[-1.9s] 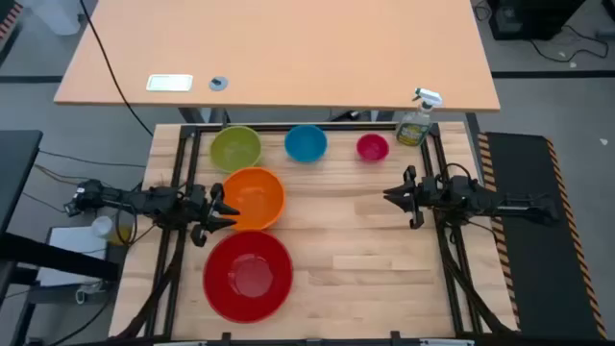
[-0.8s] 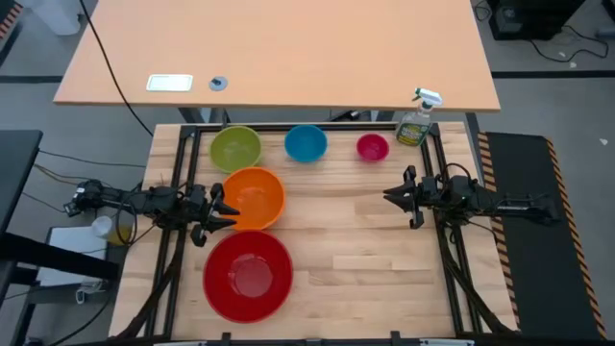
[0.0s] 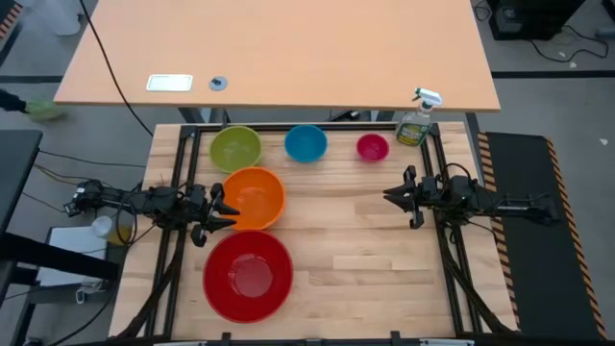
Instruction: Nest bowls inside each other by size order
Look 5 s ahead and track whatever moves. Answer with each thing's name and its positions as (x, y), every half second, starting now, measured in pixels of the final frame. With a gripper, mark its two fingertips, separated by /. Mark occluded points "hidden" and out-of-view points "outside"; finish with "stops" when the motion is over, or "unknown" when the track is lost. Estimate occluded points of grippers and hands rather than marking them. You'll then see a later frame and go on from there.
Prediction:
orange bowl: (251, 198) (251, 198) (251, 198) (251, 198) (251, 198) (251, 198) (255, 196) (266, 192) (277, 187) (290, 190) (279, 243)
robot's left gripper: (239, 214)/(236, 222) (229, 202)/(225, 209) (229, 192)/(226, 199) (229, 186)/(228, 194) (233, 178)/(235, 192) (241, 183)/(246, 195) (241, 184)/(245, 196) (241, 184)/(245, 196) (242, 186)/(246, 199) (242, 185)/(246, 199) (238, 178)/(241, 195)
robot's right gripper: (384, 196)/(383, 192) (396, 180)/(396, 176) (384, 167)/(384, 164) (345, 161)/(346, 158) (296, 180)/(297, 176) (278, 188)/(282, 173) (273, 185)/(277, 174) (277, 176)/(278, 174) (281, 165)/(281, 164) (294, 161)/(294, 160) (277, 205)/(277, 204)

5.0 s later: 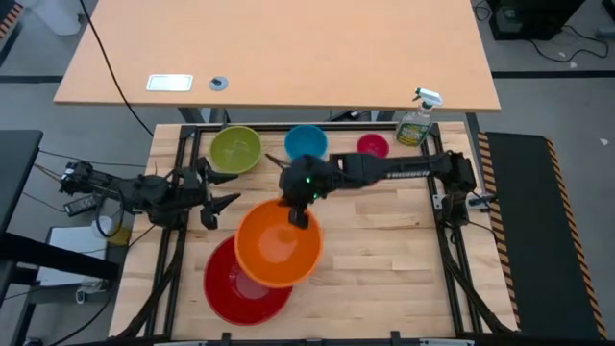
orange bowl: (279, 243) (251, 284) (251, 275) (252, 268) (254, 266) stops
green bowl: (235, 150) (235, 150) (235, 150) (235, 150) (235, 150) (235, 150) (235, 150) (236, 150) (237, 149) (237, 150) (247, 163)
robot's left gripper: (238, 178)/(241, 195) (229, 193)/(226, 214) (229, 196)/(225, 216) (227, 195)/(224, 215) (228, 196)/(224, 216) (228, 180)/(231, 199) (232, 170)/(239, 186) (238, 162)/(246, 171) (241, 160)/(247, 169) (242, 159)/(247, 168) (267, 169)/(270, 179)
robot's right gripper: (277, 205)/(277, 204) (250, 242)/(250, 241) (253, 234)/(253, 232) (255, 242)/(257, 233) (264, 230)/(266, 219) (261, 185)/(263, 175) (252, 166)/(255, 153) (278, 160)/(281, 149) (275, 170)/(277, 158) (281, 179)/(282, 166) (287, 180)/(289, 168)

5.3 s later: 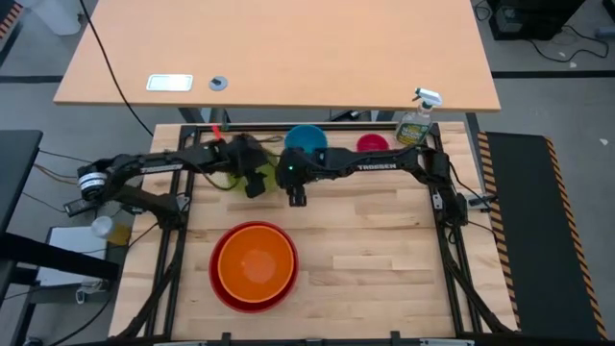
green bowl: (253, 170) (254, 171) (254, 172) (263, 166) (262, 167) (254, 197) (251, 242) (257, 257) (260, 261) stops
robot's left gripper: (263, 165)/(266, 176) (244, 151)/(250, 161) (244, 159)/(248, 170) (246, 166)/(249, 179) (238, 164)/(240, 176) (234, 160)/(237, 172) stops
robot's right gripper: (283, 187)/(282, 174) (268, 188)/(267, 175) (273, 193)/(271, 182) (277, 189)/(276, 187) (274, 195)/(273, 193) (264, 215)/(263, 213) (274, 274)/(273, 273) (277, 282)/(275, 280) (275, 286)/(267, 274) (278, 250)/(272, 238) (288, 191)/(287, 180)

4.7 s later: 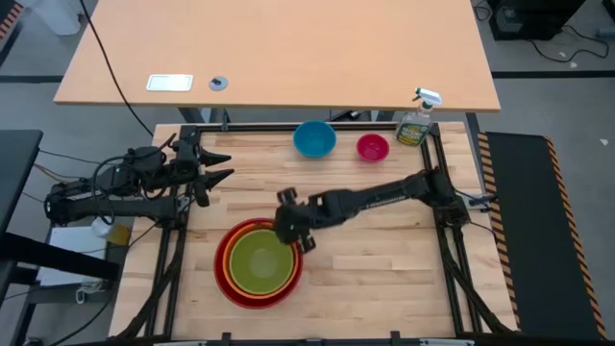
blue bowl: (314, 139) (314, 139) (315, 138) (313, 145) (290, 174) (266, 230) (262, 254) (266, 258) stops
robot's right gripper: (283, 227)/(279, 216) (298, 169)/(300, 159) (315, 158)/(317, 149) (319, 159)/(319, 158) (294, 195)/(294, 194) (275, 251)/(274, 250) (273, 277)/(272, 276) (276, 281)/(270, 273) (295, 231)/(291, 222) (341, 167)/(344, 159) (363, 164)/(369, 154)

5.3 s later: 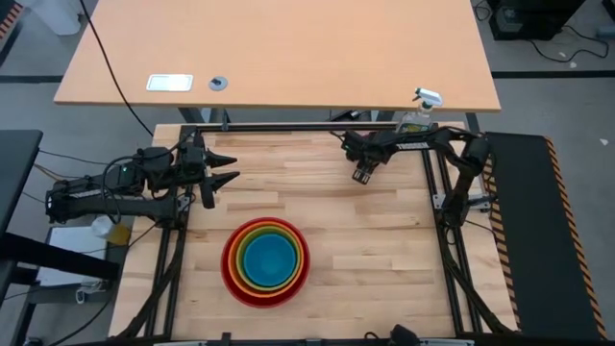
small pink bowl: (371, 148) (336, 178) (297, 224) (272, 253) (265, 256) stops
robot's left gripper: (236, 160)/(239, 172) (236, 160)/(239, 172) (236, 160)/(239, 172) (236, 160)/(239, 172) (236, 161)/(239, 172) (236, 161)/(239, 172) (236, 161)/(239, 172) (237, 165)/(239, 177) (247, 186)/(247, 200) (241, 197)/(240, 211) (237, 199)/(235, 212)
robot's right gripper: (366, 165)/(369, 159) (344, 179)/(344, 177) (298, 243)/(297, 242) (272, 273)/(271, 272) (271, 274)/(268, 269) (272, 276)/(267, 267) (279, 270)/(274, 262) (289, 244)/(287, 235) (321, 206)/(323, 197) (350, 185)/(353, 178) (362, 176)/(364, 170)

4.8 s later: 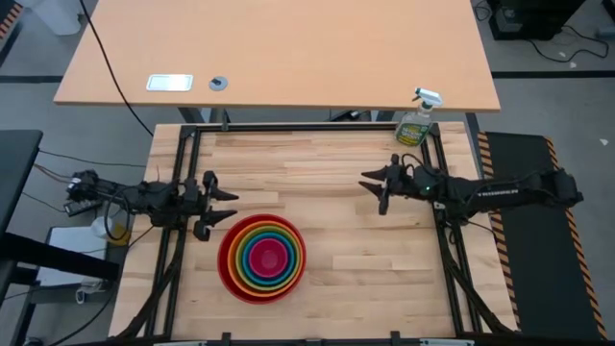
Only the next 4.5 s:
robot's left gripper: (238, 198)/(237, 212) (238, 201)/(237, 214) (241, 210)/(239, 223) stops
robot's right gripper: (359, 181)/(361, 174) (366, 174)/(368, 168) (371, 170)/(373, 165) (381, 156)/(384, 151) (391, 142)/(395, 139) stops

